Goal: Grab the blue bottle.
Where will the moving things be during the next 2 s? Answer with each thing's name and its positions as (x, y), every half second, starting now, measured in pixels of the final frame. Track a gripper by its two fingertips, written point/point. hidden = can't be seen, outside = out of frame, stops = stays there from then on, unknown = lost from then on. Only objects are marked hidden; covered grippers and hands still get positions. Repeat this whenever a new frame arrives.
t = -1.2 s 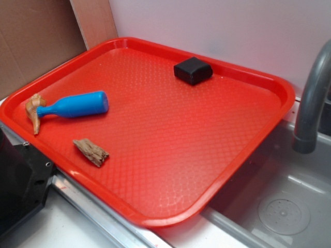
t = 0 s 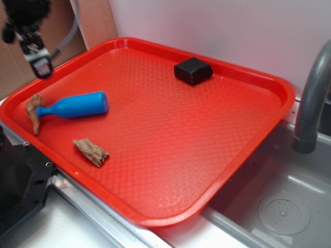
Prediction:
blue plastic bottle: (78, 105) (80, 104) (75, 99) (69, 94) (62, 89)
robot's right gripper: (49, 55)/(55, 72) (103, 85)/(107, 104) (101, 105)/(105, 126) (90, 111)/(95, 127) (80, 82)/(92, 94)

